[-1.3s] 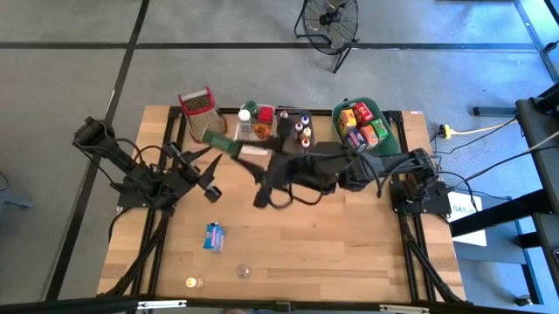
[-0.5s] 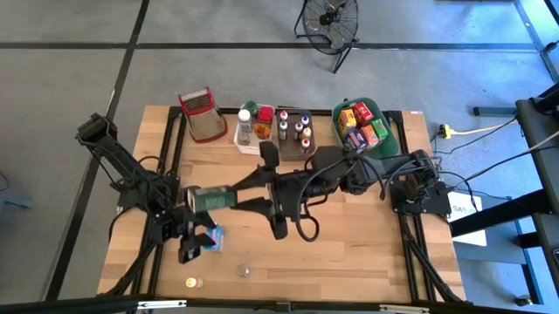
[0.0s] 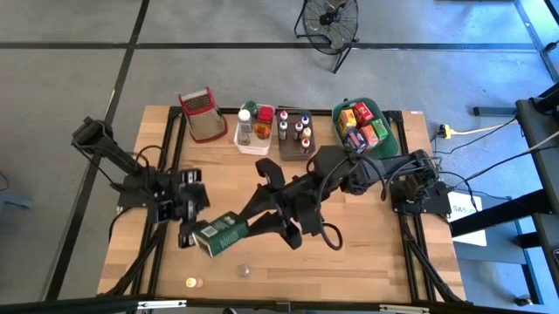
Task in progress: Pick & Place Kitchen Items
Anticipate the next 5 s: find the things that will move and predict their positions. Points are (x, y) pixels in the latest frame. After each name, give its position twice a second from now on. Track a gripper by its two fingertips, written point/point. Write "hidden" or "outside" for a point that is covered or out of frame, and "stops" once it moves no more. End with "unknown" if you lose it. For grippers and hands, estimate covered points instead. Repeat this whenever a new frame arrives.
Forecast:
green box: (220, 234) (212, 218) (204, 202) (197, 189) stops
robot's left gripper: (208, 211)/(208, 231) (212, 189)/(210, 209) (206, 181)/(205, 201) (220, 174)/(214, 192) (217, 169)/(211, 187) (228, 168)/(222, 186) (222, 172)/(217, 191) (219, 173)/(212, 192) (219, 175)/(217, 188) stops
robot's right gripper: (241, 234)/(236, 222) (225, 227)/(221, 215) (218, 194)/(215, 180) (216, 192)/(212, 179) (216, 193)/(212, 179) (216, 191)/(212, 178) (216, 193)/(212, 180) (216, 193)/(212, 180) (216, 193)/(212, 180) (217, 194)/(212, 182) (212, 185)/(209, 166)

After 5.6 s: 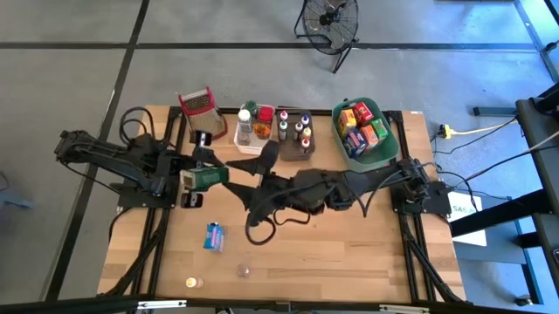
green box: (204, 178) (210, 170) (225, 142) (239, 121) (248, 127) (255, 131) (256, 133) (257, 136) (256, 138) hidden (256, 140)
robot's left gripper: (224, 170)/(222, 182) (225, 160)/(225, 172) (220, 116)/(225, 124) (231, 106)/(229, 111) (246, 113)/(242, 118) (252, 117)/(248, 121) (252, 117)/(246, 121) (256, 121)/(250, 125) (254, 120)/(248, 124) (257, 120)/(249, 125) (248, 104)/(245, 112)
robot's right gripper: (223, 178)/(226, 159) (249, 157)/(257, 142) (272, 164)/(281, 150) (282, 180)/(291, 166) (287, 183)/(296, 168) stops

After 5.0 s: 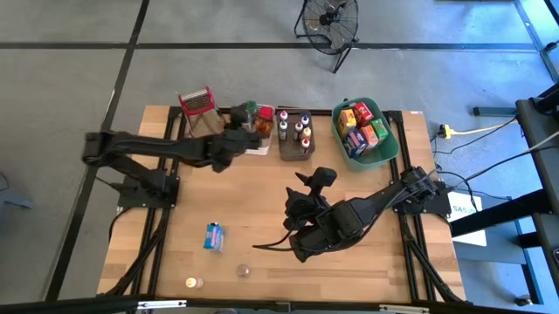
robot's left gripper: (248, 104)/(245, 112) (219, 125)/(223, 134) (219, 157)/(224, 168) (218, 191)/(218, 204) (218, 196)/(216, 213) (213, 210)/(207, 229) (204, 216)/(199, 235) (205, 218)/(191, 231) (211, 215)/(196, 224) (215, 224)/(199, 229) (219, 229)/(202, 232)
robot's right gripper: (288, 186)/(297, 172) (289, 195)/(297, 180) (289, 208)/(293, 192) (289, 209)/(293, 193) (285, 200)/(289, 184) (285, 198)/(289, 183) (285, 198)/(289, 183) (283, 197)/(287, 181) (280, 198)/(283, 182) (278, 204)/(281, 187) (278, 207)/(281, 190)

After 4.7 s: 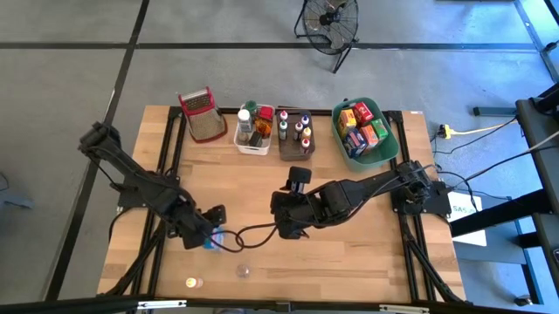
blue and pink carton: (214, 237) (214, 237) (214, 237) (214, 237) (214, 237) (216, 235) (222, 229) (227, 223) (237, 209) (248, 194) (250, 191)
robot's left gripper: (217, 226)/(200, 231) (221, 232)/(204, 234) (221, 233)/(205, 234) (219, 234)/(204, 235) (219, 234)/(207, 234) (217, 235)/(208, 235) (218, 232)/(210, 232) (225, 220)/(217, 222) (244, 194)/(239, 203) (249, 184)/(245, 194) (251, 185)/(247, 194)
robot's right gripper: (278, 205)/(281, 189) (278, 207)/(281, 190) (277, 207)/(280, 190) (277, 207)/(280, 190) (277, 207)/(280, 190) (277, 207)/(280, 190) (276, 207)/(280, 190) (275, 211)/(278, 194) (267, 212)/(271, 196) (259, 205)/(263, 188) (255, 202)/(260, 185)

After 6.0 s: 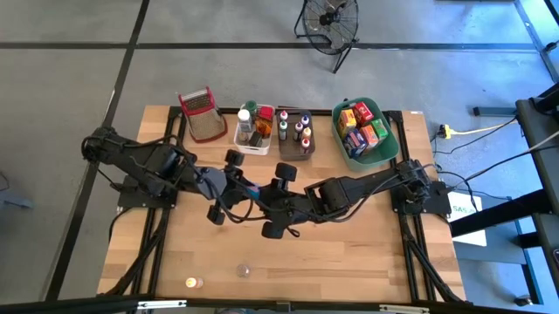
blue and pink carton: (251, 192) (251, 194) (257, 192) (285, 178) (294, 155) (309, 141) (327, 129) (341, 120) stops
yellow and red box: (347, 120) (347, 120) (347, 120) (347, 120) (347, 120) (347, 120) (347, 120) (348, 120) (352, 119) (357, 118) (359, 117)
robot's left gripper: (254, 185)/(251, 195) (255, 181)/(252, 197) (250, 192)/(245, 210) (231, 193)/(226, 211) stops
robot's right gripper: (256, 201)/(259, 189) (257, 201)/(260, 189) (265, 203)/(269, 191) (287, 198)/(292, 187) (299, 167)/(305, 157) (312, 160)/(318, 150) (341, 153)/(348, 145) (335, 130)/(344, 126) stops

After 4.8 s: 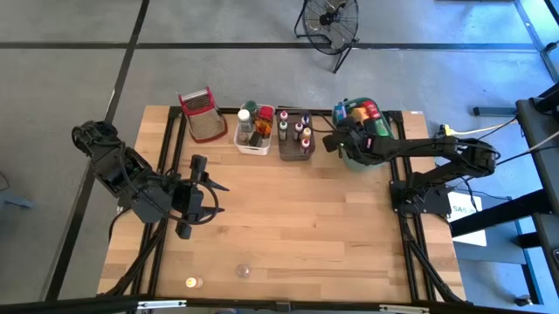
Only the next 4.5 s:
robot's left gripper: (229, 191)/(225, 209) (229, 191)/(225, 209) (229, 191)/(225, 209) (222, 190)/(219, 208) (213, 227)/(204, 242) (230, 250)/(220, 262) (242, 263)/(231, 275) (243, 265)/(231, 277) (245, 266)/(232, 278) (250, 258)/(235, 274)
robot's right gripper: (337, 126)/(346, 122) (335, 128)/(347, 122) (322, 124)/(335, 114) (289, 175)/(290, 158) (293, 212)/(288, 193) (291, 221)/(285, 203) (295, 230)/(287, 212) (295, 232)/(287, 213) (295, 235)/(287, 216) (291, 241)/(284, 222)

